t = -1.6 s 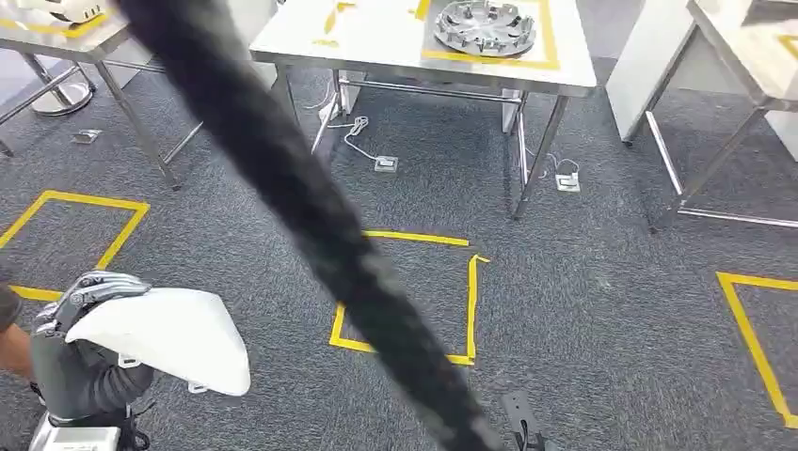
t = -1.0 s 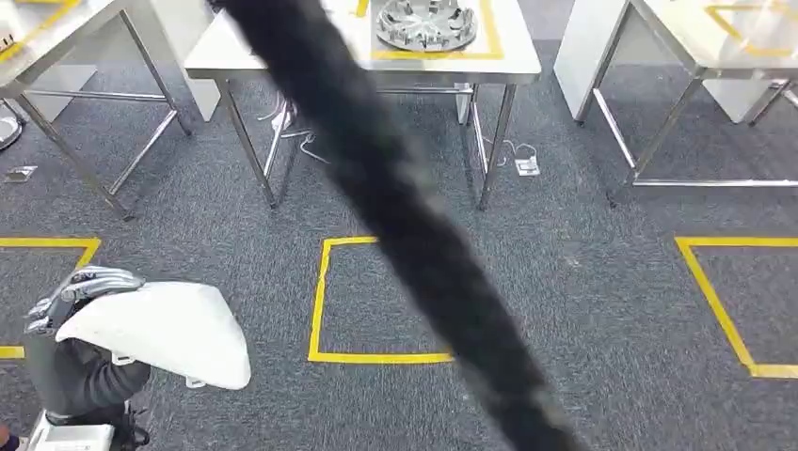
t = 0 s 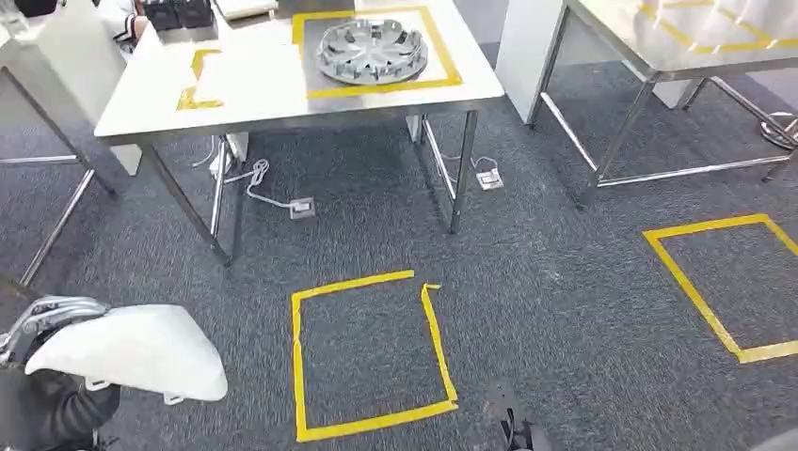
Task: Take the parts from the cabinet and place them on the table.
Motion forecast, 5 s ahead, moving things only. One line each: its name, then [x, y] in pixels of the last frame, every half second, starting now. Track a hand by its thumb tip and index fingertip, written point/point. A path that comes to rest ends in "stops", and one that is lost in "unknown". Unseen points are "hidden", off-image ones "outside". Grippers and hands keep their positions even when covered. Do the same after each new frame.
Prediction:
white curved plastic cover: [137, 351] [143, 348] [144, 344] [138, 340] [142, 338] [135, 364] [124, 381] [121, 384] [126, 366] [128, 355] [125, 356]
left robot hand: [117, 380]/[110, 308] [124, 375]/[118, 304] [127, 370]/[120, 300] [123, 366]/[115, 295] [128, 366]/[121, 292] [117, 394]/[108, 319] [106, 414]/[98, 335] [105, 417]/[97, 338] [112, 399]/[104, 320] [113, 386]/[105, 309] [109, 388]/[101, 310]

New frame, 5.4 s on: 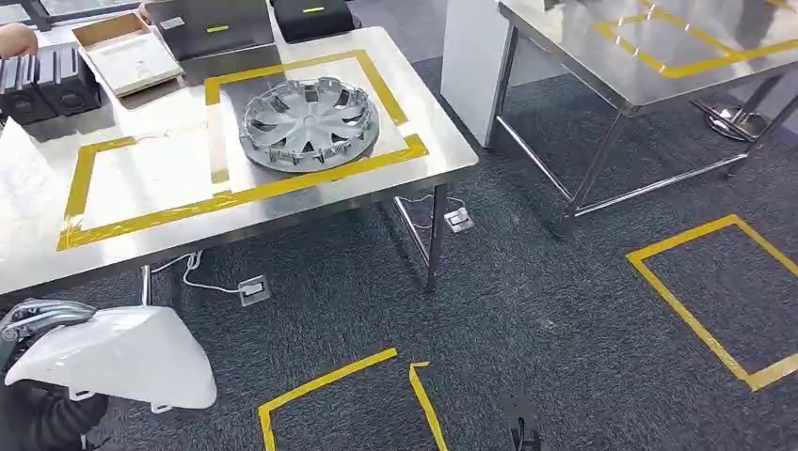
white curved plastic cover: [122, 356] [122, 355] [112, 358] [108, 353] [104, 348] [100, 343] [87, 328] [4, 284] [1, 262] [53, 270] [106, 279]
left robot hand: [106, 389]/[97, 311] [107, 384]/[97, 310] [96, 389]/[84, 316] [91, 382]/[80, 311] [87, 375]/[76, 306] [82, 369]/[72, 301] [51, 334]/[46, 303] outside outside outside [85, 244]/[17, 162]

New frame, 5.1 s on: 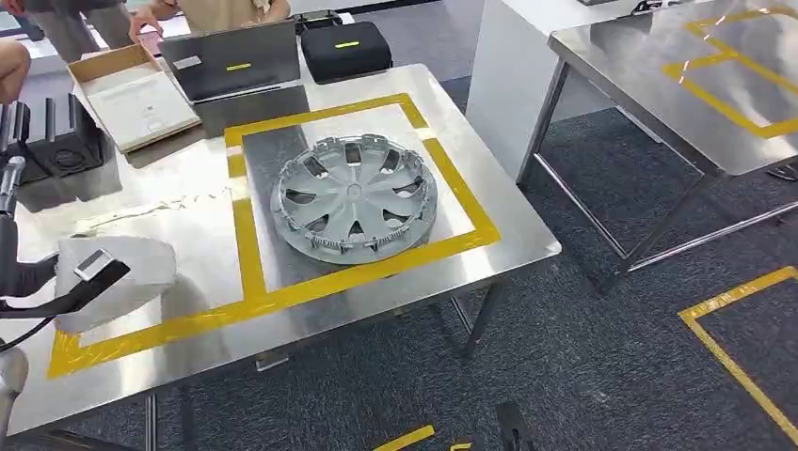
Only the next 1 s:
white curved plastic cover: [116, 280] [110, 306] [104, 333]
left robot hand: [85, 244]/[17, 162] [92, 244]/[25, 166] [98, 244]/[32, 169]

